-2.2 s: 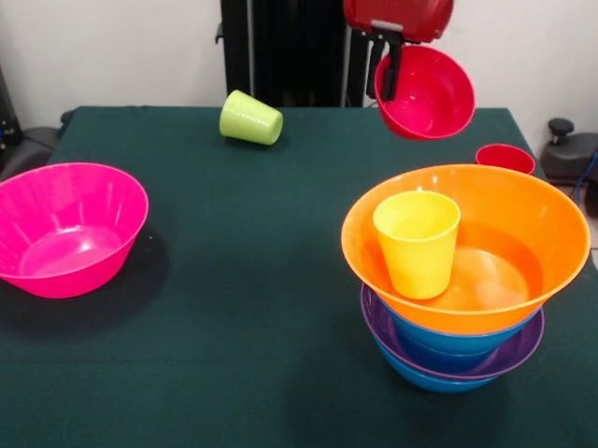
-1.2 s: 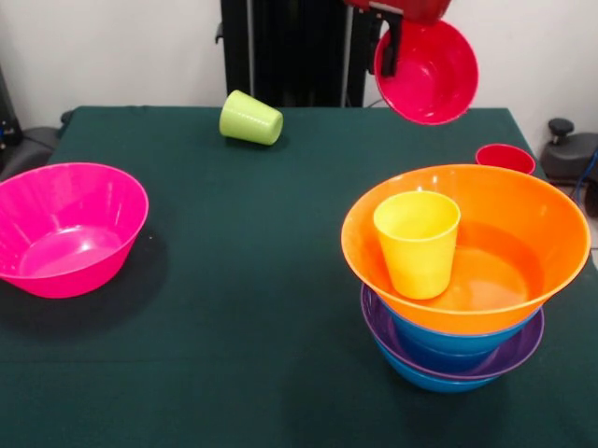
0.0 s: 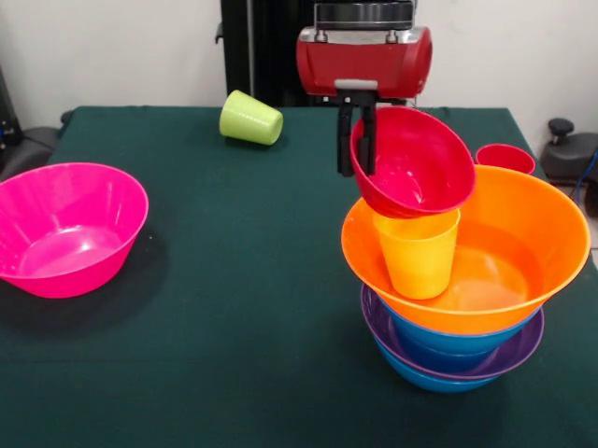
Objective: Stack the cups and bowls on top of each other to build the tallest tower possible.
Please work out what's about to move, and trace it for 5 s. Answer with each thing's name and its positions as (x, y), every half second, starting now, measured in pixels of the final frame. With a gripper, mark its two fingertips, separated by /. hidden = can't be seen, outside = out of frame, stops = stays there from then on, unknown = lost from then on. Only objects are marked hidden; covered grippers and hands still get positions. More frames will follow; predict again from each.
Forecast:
small red bowl: (413, 162) (446, 157) (478, 140) (484, 129) (468, 128) (450, 131) (448, 134) (466, 140) (474, 155) (469, 162) (464, 162)
gripper: (356, 172)/(356, 172) (385, 173)/(385, 173) (417, 153)/(417, 153) (424, 141)/(424, 141) (403, 139)/(403, 139) (383, 142)/(383, 142) (383, 145)/(383, 145) (401, 147)/(401, 147) (416, 167)/(416, 167) (408, 175)/(408, 175) (405, 175)/(405, 175)

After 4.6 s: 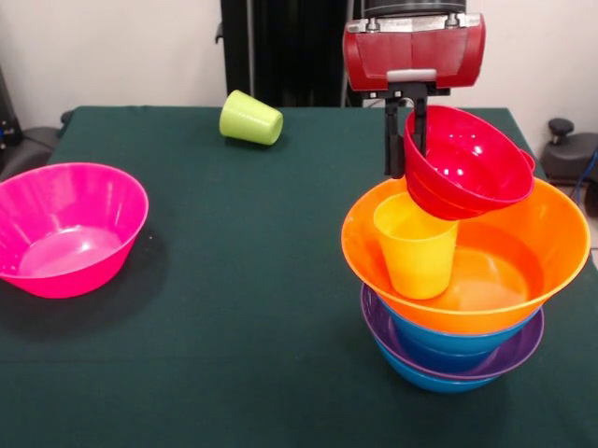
small red bowl: (468, 162) (462, 162) (440, 163) (440, 166) (445, 170) (458, 177) (456, 177) (451, 178) (451, 180) (449, 187) (426, 195)
gripper: (408, 175)/(408, 175) (405, 175)/(405, 175) (380, 175)/(380, 175) (370, 176)/(370, 176) (386, 182)/(386, 182) (402, 190)/(402, 190) (402, 191)/(402, 191) (395, 192)/(395, 192) (392, 193)/(392, 193) (397, 196)/(397, 196) (377, 211)/(377, 211)

